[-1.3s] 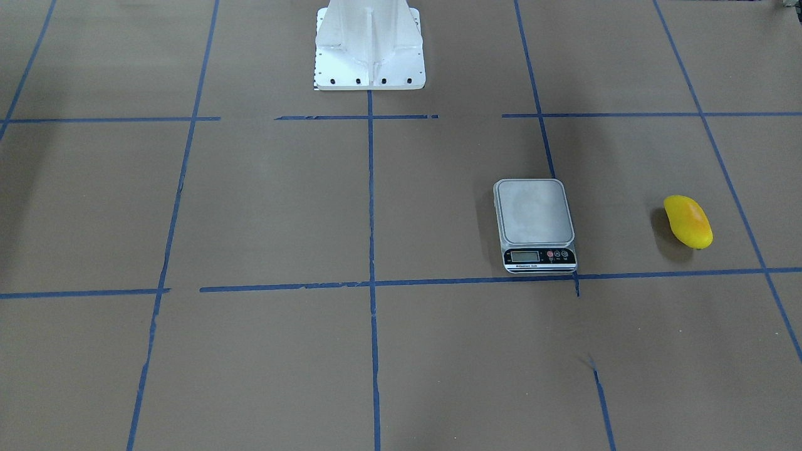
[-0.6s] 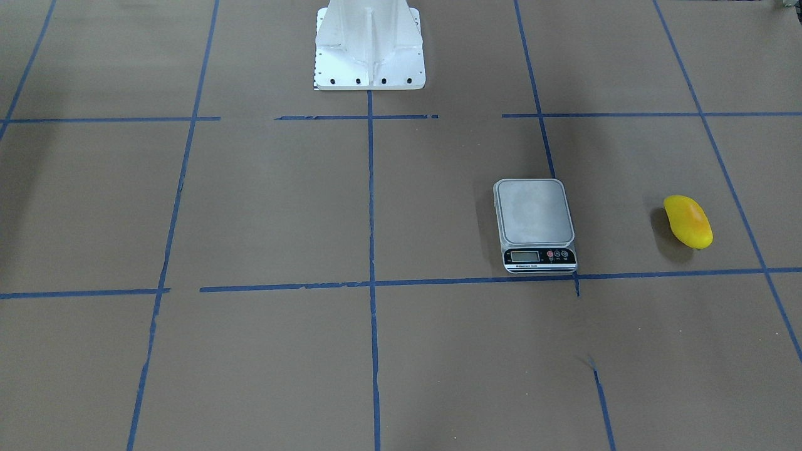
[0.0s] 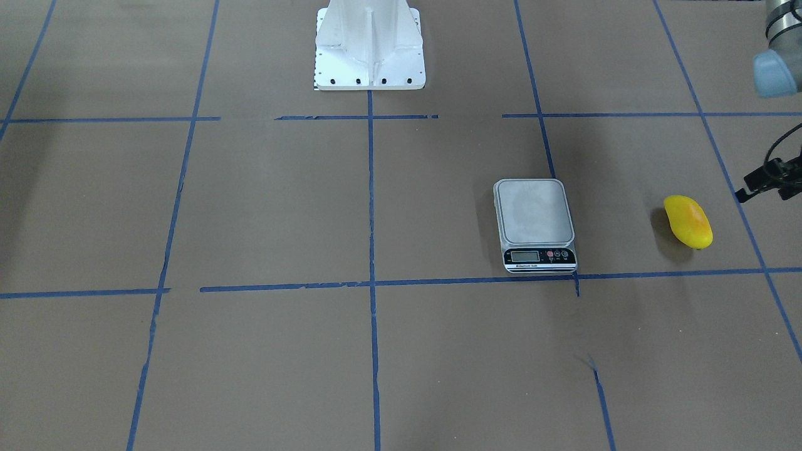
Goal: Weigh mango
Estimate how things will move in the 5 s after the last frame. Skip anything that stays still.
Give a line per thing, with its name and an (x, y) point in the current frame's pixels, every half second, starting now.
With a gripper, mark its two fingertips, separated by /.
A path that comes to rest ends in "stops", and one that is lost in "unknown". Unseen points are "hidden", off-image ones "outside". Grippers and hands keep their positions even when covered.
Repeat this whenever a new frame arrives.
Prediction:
yellow mango: (688, 222) (688, 222) (687, 222) (678, 221) (639, 220) (599, 218) (576, 220) (560, 223) (550, 227) stops
black robot gripper: (739, 202)/(744, 190) (707, 217)/(712, 204) (684, 225)/(693, 210) (662, 227)/(676, 210) (624, 226)/(637, 209) (585, 225)/(599, 207) (563, 227)/(576, 209) (546, 230)/(560, 212) (536, 229)/(551, 213) (536, 227)/(548, 211) outside

